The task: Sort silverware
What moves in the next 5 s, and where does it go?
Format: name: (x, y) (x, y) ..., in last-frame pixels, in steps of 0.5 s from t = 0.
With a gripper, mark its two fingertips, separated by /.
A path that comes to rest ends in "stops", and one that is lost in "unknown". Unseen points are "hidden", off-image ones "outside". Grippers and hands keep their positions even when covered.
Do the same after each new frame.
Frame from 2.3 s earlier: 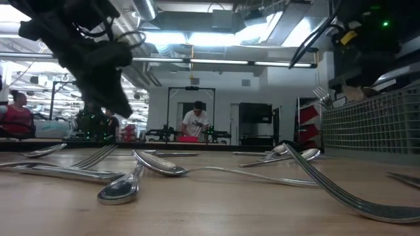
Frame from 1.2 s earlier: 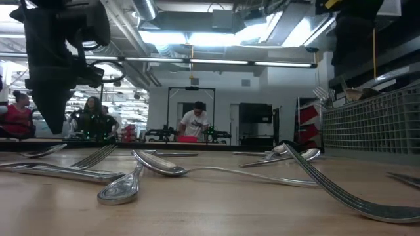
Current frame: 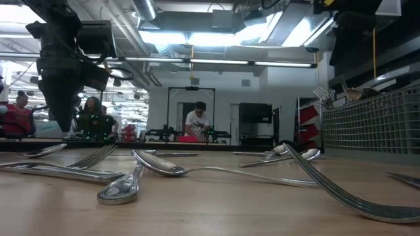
silver teaspoon: (29, 152) (29, 152) (29, 152) (29, 152) (29, 152) (29, 152) (29, 152) (30, 152) (30, 152) (36, 145) (45, 135)
robot's left gripper: (66, 132)/(66, 129) (73, 131)/(78, 128) (76, 132)/(83, 130) (77, 132)/(81, 130) (53, 147)/(57, 145) (54, 150)/(58, 148) (62, 139)/(65, 136) (53, 149)/(54, 148) (54, 150)/(55, 148) (54, 151)/(56, 149) (56, 157)/(56, 156)

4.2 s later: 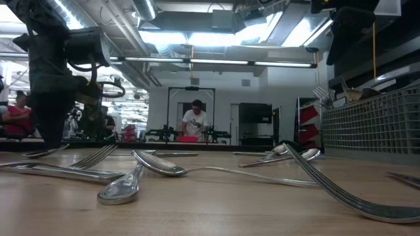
silver teaspoon: (30, 151) (39, 141) (49, 130) (58, 120) (183, 48) (243, 36) (259, 33) (264, 28) (269, 27) (273, 30) (307, 35)
robot's left gripper: (54, 150)/(56, 148) (57, 154)/(58, 151) (61, 155)/(61, 155) (116, 119)/(116, 119) (193, 21)/(193, 21) (239, 4)/(239, 4) outside outside outside outside (259, 16)/(264, 9)
robot's right gripper: (330, 68)/(330, 67) (330, 68)/(330, 67) (330, 68)/(331, 67) (330, 68)/(330, 67) (314, 37)/(317, 36) (288, 8)/(290, 14) outside outside (253, 0)/(253, 3) (256, 4)/(256, 5) (288, 22)/(288, 22)

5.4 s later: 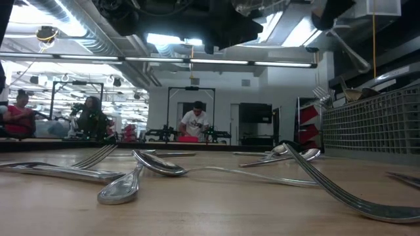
silver teaspoon: (341, 41) (362, 63) (368, 76) (374, 90) (381, 103) (387, 115) stops
robot's left gripper: (259, 37)/(263, 30) (258, 42)/(263, 36) (257, 46)/(262, 40) (257, 46)/(262, 40) (257, 46)/(262, 40) (257, 49)/(261, 43) (235, 97)/(240, 93) (206, 125)/(207, 117) (171, 119)/(154, 107) (147, 137)/(121, 145) (150, 158)/(123, 173)
robot's right gripper: (322, 31)/(323, 31) (343, 54)/(344, 54) (362, 81)/(363, 80) (374, 89)/(375, 88) (378, 91)/(380, 90) (384, 95)/(389, 91) (356, 68)/(360, 68) (306, 43)/(304, 48) (300, 69)/(298, 72) (292, 72)/(289, 78) (289, 70)/(287, 76)

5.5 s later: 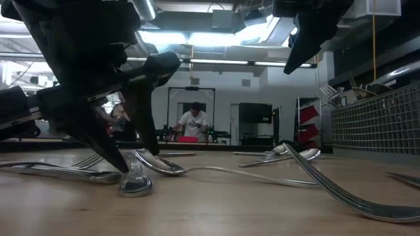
large silver spoon: (222, 170) (224, 170) (230, 162) (238, 140) (244, 119) (268, 90) (272, 51) (276, 31) (281, 19) (284, 22) (287, 24)
silver fork with rounded handle: (136, 174) (145, 172) (150, 172) stops
robot's left gripper: (156, 154)/(130, 170) (161, 156)/(141, 168) (149, 162)/(147, 163) (160, 139)/(160, 139) (206, 118)/(206, 118) (249, 73)/(249, 73) (256, 28)/(256, 28) (263, 10)/(263, 10) outside outside outside
robot's right gripper: (289, 70)/(287, 76) (289, 70)/(287, 76) (289, 70)/(287, 76) (290, 70)/(287, 76) (284, 65)/(279, 70) (280, 64)/(274, 64) (283, 32)/(282, 25) (277, 21)/(277, 11) (274, 15)/(274, 3) (271, 10)/(271, 2) (270, 6)/(270, 3)

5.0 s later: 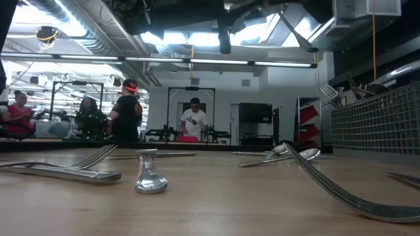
large silver spoon: (287, 24) (301, 19) (313, 18) (328, 18) (356, 29) (383, 53) (391, 74) (400, 95) (405, 102) (405, 104) (404, 106)
robot's left gripper: outside (263, 0)/outside (253, 51)/(251, 36) (251, 63)/(248, 49) (251, 61)/(248, 48) (251, 64)/(250, 51) (251, 64)/(250, 51) (251, 64)/(250, 51) (252, 64)/(249, 51) (252, 68)/(251, 57) (195, 94)/(195, 84)
robot's right gripper: (270, 6)/(270, 3) outside outside outside (345, 11)/(345, 11) (359, 32)/(359, 32) (363, 60)/(363, 60) (390, 84)/(389, 84) (407, 90)/(402, 89) outside/(414, 78) outside

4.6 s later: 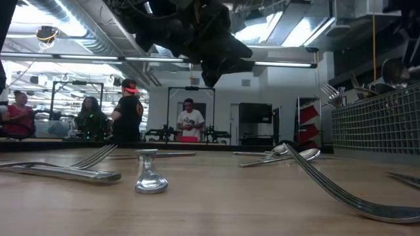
silver dinner fork: (52, 163) (52, 163) (52, 163) (52, 163) (52, 163) (54, 164) (59, 160) (69, 141) (148, 28) (251, 25) (298, 31)
robot's left gripper: (252, 69)/(251, 57) (171, 106)/(171, 98) (98, 123)/(97, 117) (105, 144)/(100, 140) (104, 156)/(99, 150) (97, 160)/(95, 157) (106, 153)/(106, 153) (127, 127)/(127, 127) (203, 31)/(203, 31) (245, 5)/(245, 5) outside
robot's right gripper: outside/(412, 72) outside/(419, 60) (401, 34)/(390, 43) (402, 33)/(389, 42) (405, 33)/(391, 43) (404, 31)/(390, 41) (404, 31)/(390, 42) (404, 32)/(390, 42) (404, 32)/(390, 42) (387, 32)/(375, 39) outside

